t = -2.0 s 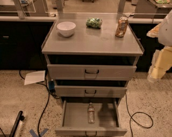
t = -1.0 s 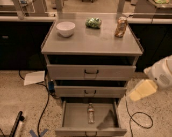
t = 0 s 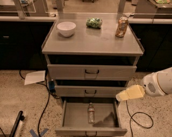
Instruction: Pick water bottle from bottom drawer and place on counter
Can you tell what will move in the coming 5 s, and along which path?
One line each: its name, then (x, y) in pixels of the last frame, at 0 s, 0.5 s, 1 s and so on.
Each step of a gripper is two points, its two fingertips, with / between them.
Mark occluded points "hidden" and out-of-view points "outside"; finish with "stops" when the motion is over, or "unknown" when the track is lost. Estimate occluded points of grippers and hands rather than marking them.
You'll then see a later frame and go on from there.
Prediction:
robot gripper with yellow fingers: (117, 98)/(141, 82) (103, 106)/(127, 92) (82, 118)/(102, 105) (82, 117)/(103, 104) (83, 114)/(103, 103) (83, 111)/(101, 103) (83, 112)/(100, 105) (82, 112)/(99, 107) (82, 112)/(99, 108) (82, 112)/(99, 108) (80, 112)/(96, 109)

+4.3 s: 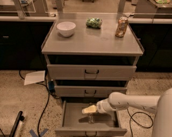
robot gripper with yellow fingers: (83, 112)/(99, 108) (81, 112)/(97, 109) (80, 112)/(97, 110) (81, 112)/(97, 110) (82, 112)/(98, 111) (83, 112)/(98, 112) (82, 113)/(97, 113) (82, 114)/(97, 115) stops

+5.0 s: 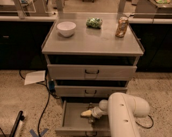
clear plastic water bottle: (91, 114) (91, 114) (91, 114) (91, 114) (91, 114) (90, 114) (90, 114) (92, 114) (95, 114) (98, 114) (101, 112)
robot gripper with yellow fingers: (81, 114)/(97, 116) (81, 114)/(97, 116) (81, 114)/(97, 116) (82, 114)/(96, 116) (85, 116)/(95, 116) (86, 116)/(92, 116) (87, 117)/(92, 116) (89, 117)/(94, 116) (93, 117)/(97, 115) (96, 117)/(99, 114) (99, 115)/(102, 113)

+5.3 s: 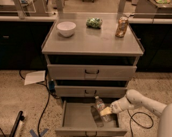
clear plastic water bottle: (103, 110) (106, 106) (109, 99) (108, 99) (109, 98) (108, 89) (107, 78) (106, 72) (105, 67) (105, 62) (105, 50)
robot gripper with yellow fingers: (101, 114)/(103, 111) (103, 110)/(106, 107) (106, 104)/(108, 100) (106, 104)/(108, 101) (106, 104)/(108, 100) (105, 96)/(108, 91) (104, 86)/(107, 80) (103, 80)/(106, 74) (102, 76)/(106, 69) (102, 72)/(105, 66) (102, 59)/(105, 53)

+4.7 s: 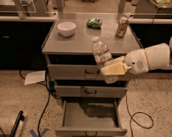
clear plastic water bottle: (105, 61) (105, 44) (100, 35) (92, 29) (84, 29) (79, 31) (80, 32) (80, 33) (79, 34) (77, 37) (75, 43)
robot gripper with yellow fingers: (102, 71)/(105, 64) (102, 54)/(105, 48) (97, 44)/(100, 39) (89, 37)/(92, 33) (81, 37)/(84, 33) (77, 38)/(79, 34) (77, 39)/(80, 34) (77, 39)/(80, 35) (76, 40)/(81, 33) (74, 40)/(84, 30) (71, 40)/(87, 27)

